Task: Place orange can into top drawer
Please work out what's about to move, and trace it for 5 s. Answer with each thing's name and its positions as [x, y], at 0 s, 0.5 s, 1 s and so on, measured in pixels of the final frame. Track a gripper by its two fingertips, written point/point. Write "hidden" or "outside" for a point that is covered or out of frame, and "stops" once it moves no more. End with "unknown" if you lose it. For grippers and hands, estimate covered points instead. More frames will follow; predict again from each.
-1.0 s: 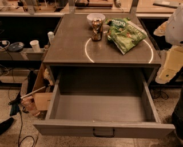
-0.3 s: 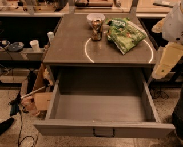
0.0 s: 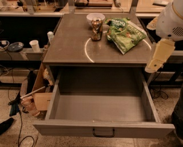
robot gripper with yellow fingers: [148, 71]/[148, 27] [139, 64]/[141, 25] [125, 56]/[128, 21] [124, 55]/[129, 21] [122, 54]/[128, 22] [115, 52]/[121, 23] [115, 52]/[121, 24] [111, 48]/[117, 23] [108, 46]/[112, 22] [105, 44]/[109, 22] [102, 43]/[107, 22]

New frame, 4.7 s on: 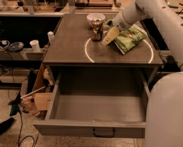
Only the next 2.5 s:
robot gripper with yellow fingers: [104, 44]/[108, 22] [102, 43]/[106, 22] [100, 42]/[104, 22] [97, 41]/[102, 22] [94, 40]/[99, 22] [90, 39]/[95, 22]

